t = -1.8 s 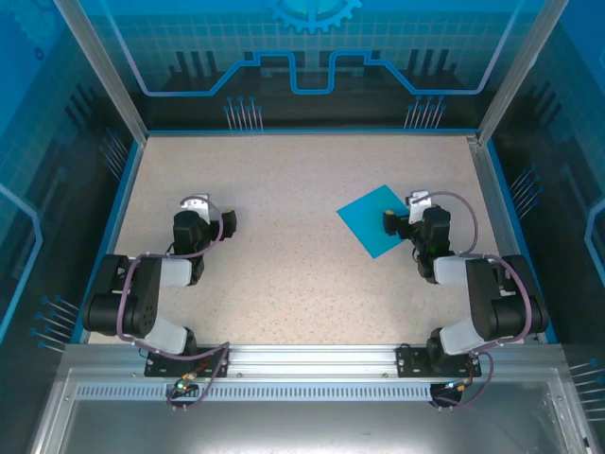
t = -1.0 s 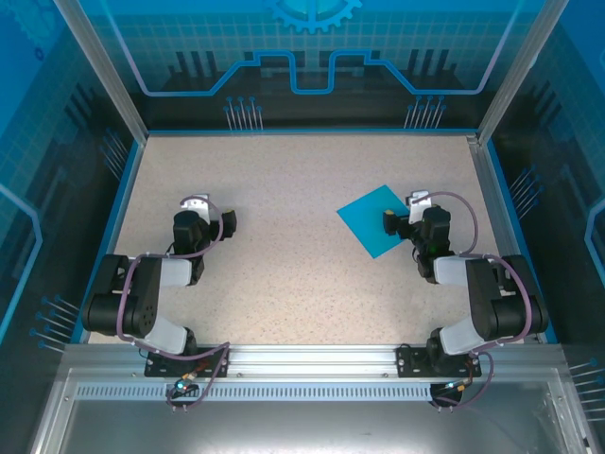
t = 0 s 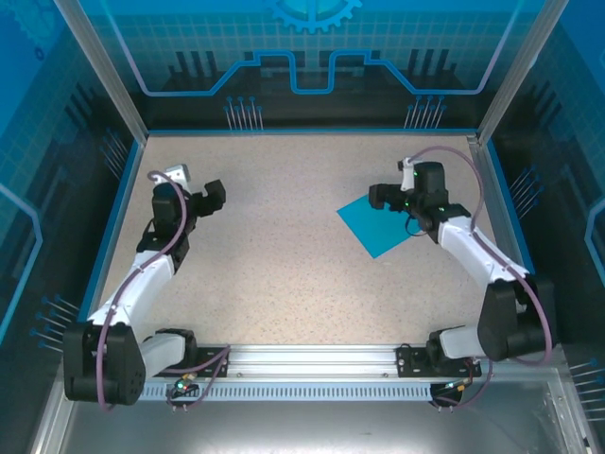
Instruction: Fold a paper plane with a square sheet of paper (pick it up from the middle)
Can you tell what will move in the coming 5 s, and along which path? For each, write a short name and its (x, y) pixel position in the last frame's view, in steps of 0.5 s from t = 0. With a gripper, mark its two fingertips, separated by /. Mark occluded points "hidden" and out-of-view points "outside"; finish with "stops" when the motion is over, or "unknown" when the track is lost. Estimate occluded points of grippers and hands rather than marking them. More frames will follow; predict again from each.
blue square paper sheet: (380, 220) (380, 220) (358, 225) (337, 231) (319, 235) (315, 238) (323, 248) (328, 253) stops
robot's left gripper: (183, 192)/(215, 183) (201, 195)/(230, 188) (202, 196)/(231, 189) (204, 200)/(232, 191) (208, 200)/(235, 189) (202, 202)/(230, 190) (201, 204)/(228, 190) (201, 210)/(229, 194) stops
robot's right gripper: (374, 191)/(405, 191) (356, 211)/(383, 222) (348, 221)/(376, 233) (297, 239)/(325, 246) (285, 218)/(314, 222) (269, 238)/(296, 234) (288, 261)/(319, 253) (312, 244)/(345, 242) (312, 255)/(344, 252) (312, 256)/(342, 254) (315, 255)/(338, 254)

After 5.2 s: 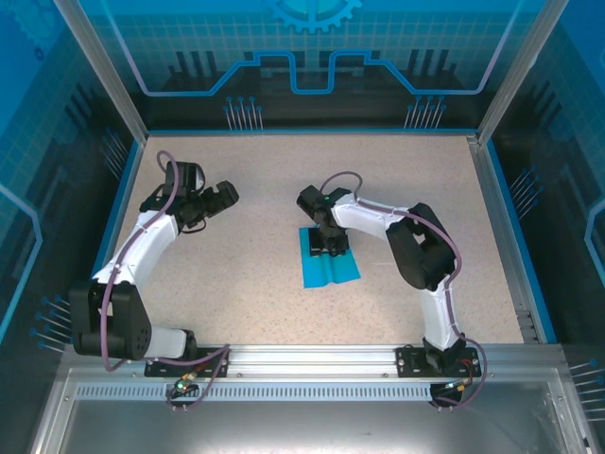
blue square paper sheet: (328, 253) (322, 252) (315, 250) (309, 248) stops
robot's left gripper: (204, 212)/(231, 196) (234, 218)/(258, 203) (258, 225)/(278, 212) (256, 235)/(276, 222) (255, 235)/(276, 222) (261, 236)/(281, 223) (271, 238)/(289, 227) (283, 237)/(296, 228) (294, 239)/(301, 234) (300, 241)/(305, 238) (302, 242)/(304, 241)
robot's right gripper: (318, 255)/(333, 254) (290, 237)/(297, 238) (306, 242)/(314, 244) (311, 245)/(324, 249) (317, 245)/(331, 247) stops

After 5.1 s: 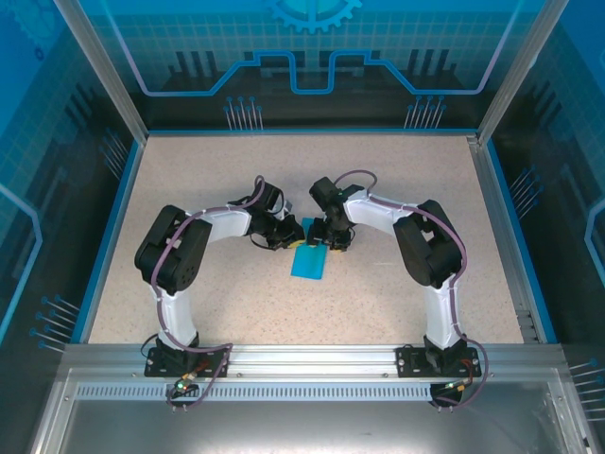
robot's right gripper: (314, 247)/(331, 251) (313, 247)/(331, 251) (313, 247)/(331, 251) (313, 247)/(331, 250) (316, 238)/(332, 242) (303, 239)/(309, 240) (312, 246)/(317, 248) (317, 248)/(320, 249) (331, 240)/(334, 241) (312, 240)/(313, 240) (324, 233)/(326, 233)

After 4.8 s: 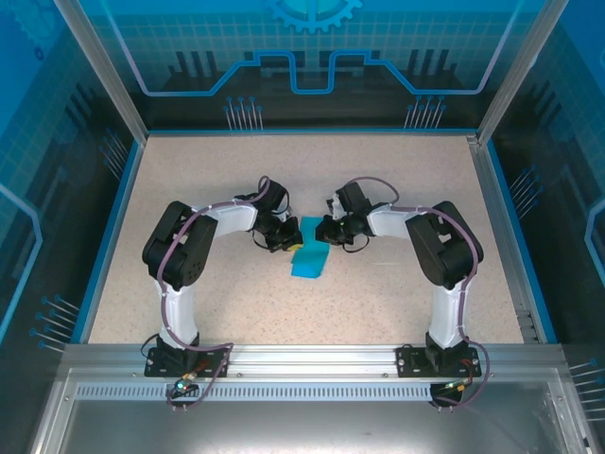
robot's right gripper: (317, 238)/(319, 239) (330, 225)/(332, 226) (315, 222)/(317, 223) (328, 218)/(330, 219) (324, 218)/(327, 218) (316, 254)/(318, 255) (316, 263)/(318, 264) (322, 275)/(324, 276) (309, 263)/(312, 263) (314, 276)/(317, 276) (306, 253)/(308, 253)

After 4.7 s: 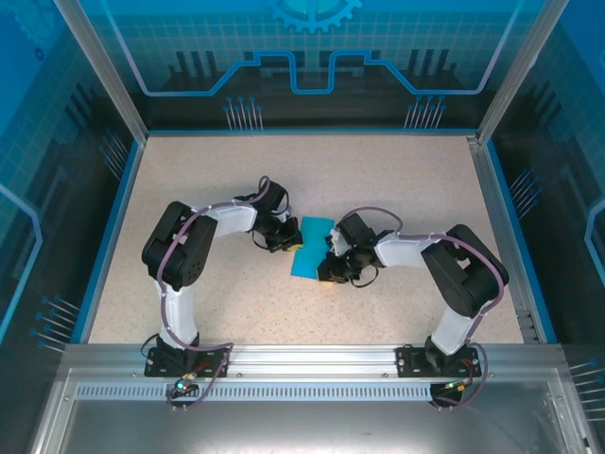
robot's left gripper: (299, 248)/(300, 247) (299, 248)/(300, 247) (299, 247)/(300, 247) (300, 247)/(301, 246) (302, 244)/(305, 242) (324, 258)/(325, 257) (327, 270)/(327, 270) (324, 275)/(324, 275) stops
robot's right gripper: (319, 279)/(321, 280) (307, 255)/(309, 256) (318, 272)/(320, 272) (313, 231)/(315, 231) (322, 231)/(325, 232) (333, 233)/(334, 234) (329, 254)/(329, 254) (327, 256)/(327, 256) (332, 250)/(332, 250) (341, 228)/(341, 228) (344, 218)/(344, 218)

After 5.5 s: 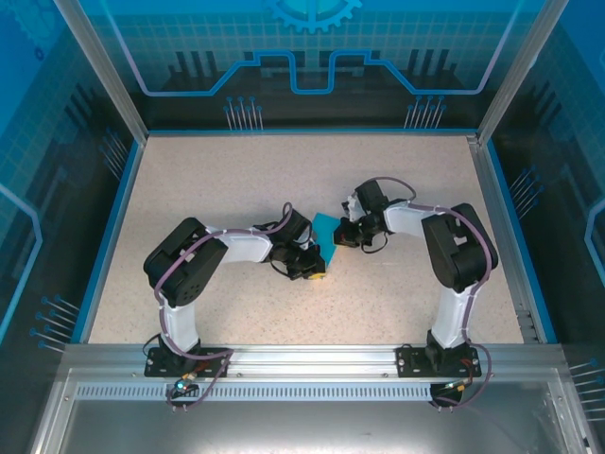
robot's left gripper: (323, 276)/(323, 276) (323, 276)/(323, 276) (323, 276)/(324, 276) (324, 276)/(324, 276) (324, 276)/(324, 276) (324, 276)/(324, 276) (319, 283)/(319, 283) (291, 256)/(299, 251) (286, 262)/(299, 255) (288, 270)/(302, 262) (294, 268)/(309, 259)
robot's right gripper: (334, 243)/(334, 243) (352, 215)/(352, 215) (332, 228)/(332, 228) (341, 227)/(341, 227) (333, 227)/(333, 227) (329, 242)/(329, 242) (328, 242)/(328, 242) (325, 230)/(336, 231) (328, 228)/(343, 229) stops

